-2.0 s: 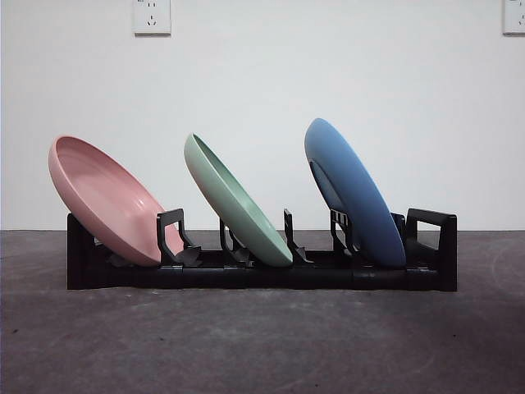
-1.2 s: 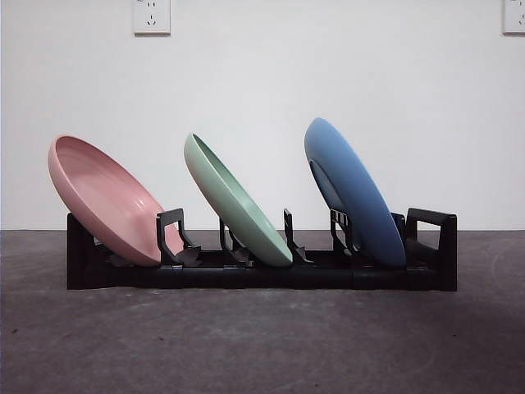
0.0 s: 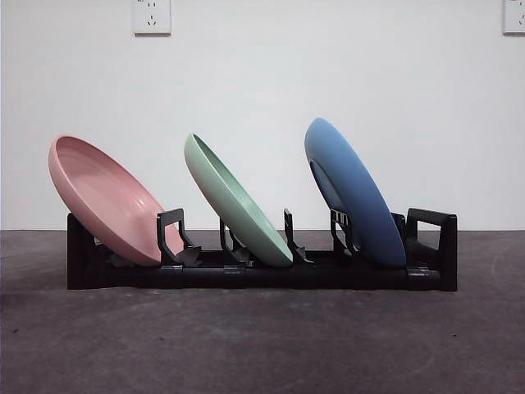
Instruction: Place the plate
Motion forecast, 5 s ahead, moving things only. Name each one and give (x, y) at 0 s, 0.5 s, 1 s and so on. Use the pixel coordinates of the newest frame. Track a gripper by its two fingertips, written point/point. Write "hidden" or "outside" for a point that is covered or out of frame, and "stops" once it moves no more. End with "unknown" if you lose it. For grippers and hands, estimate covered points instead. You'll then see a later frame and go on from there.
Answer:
blue plate: (354, 193) (354, 193) (354, 193) (354, 193) (351, 178) (345, 99) (346, 32) (371, 114) (286, 284) (277, 321) (273, 331)
right gripper: outside (497, 82)/(522, 92) (349, 80)/(381, 94) (312, 125)/(339, 128) (308, 123)/(321, 118) (297, 40)/(311, 35) outside (323, 80)/(338, 66) (248, 288)/(258, 272) (238, 354)/(250, 324) (151, 339)/(187, 297)

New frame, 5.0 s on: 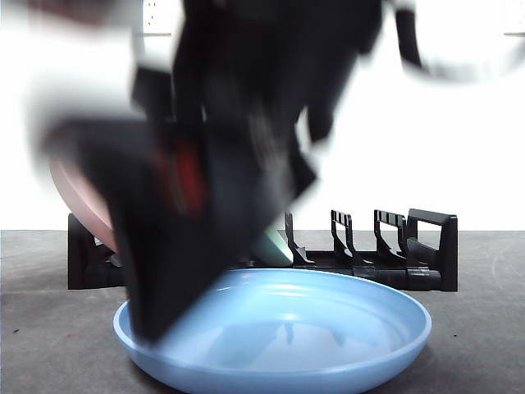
pink plate: (115, 201) (115, 201) (115, 201) (115, 201) (111, 196) (98, 166) (78, 112) (56, 72) (39, 86) (64, 143) (124, 225)
left gripper: outside outside (8, 71)/(27, 63) (43, 135)/(87, 133) (55, 143)/(81, 146) (42, 117)/(55, 121) (14, 71)/(26, 73) (0, 36)/(9, 38) outside outside (16, 242)/(31, 236)
right gripper: (148, 338)/(185, 295) (375, 120)/(398, 111) (496, 113)/(523, 111) stops

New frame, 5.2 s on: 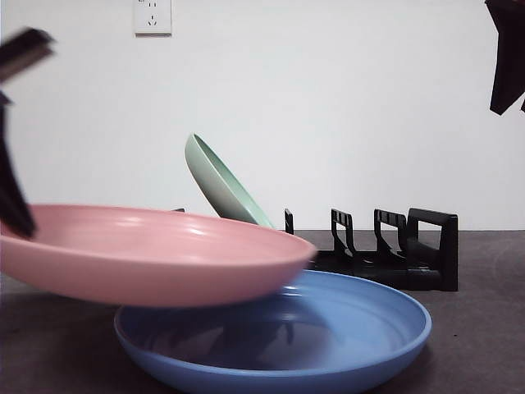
pink plate: (146, 254) (255, 313) (275, 317) stops
green plate: (236, 201) (236, 201) (236, 201) (236, 201) (236, 201) (237, 201) (232, 177) (256, 113) (340, 69) (416, 98) (284, 247)
left gripper: (16, 242)/(31, 236) (113, 304)/(132, 300) (119, 297)/(172, 264) (14, 196)/(77, 175) outside outside outside outside outside outside outside
right gripper: (496, 113)/(523, 111) (496, 113)/(523, 111) (498, 115)/(523, 112) (491, 112)/(522, 113) (321, 110)/(353, 114) (188, 129)/(219, 130) (180, 138)/(200, 132) (210, 66)/(221, 61) (306, 14)/(316, 9) (483, 83)/(490, 62) (343, 254)/(333, 219)

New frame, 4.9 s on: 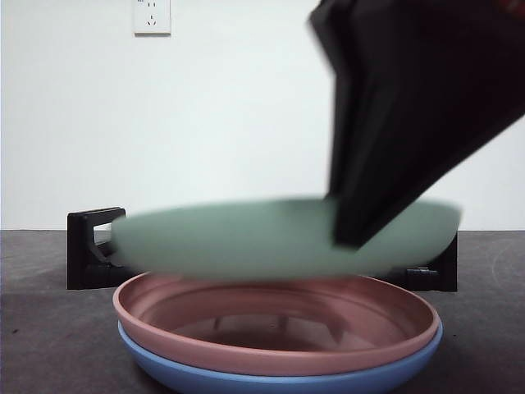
green plate: (285, 239) (277, 303) stops
right gripper: (345, 245)/(336, 209) (330, 309)/(312, 280) (252, 112)/(270, 105) (428, 90)/(450, 83) (488, 94)/(510, 81) (484, 91)/(507, 79) (491, 76)/(511, 64) (505, 44)/(523, 34) outside outside outside

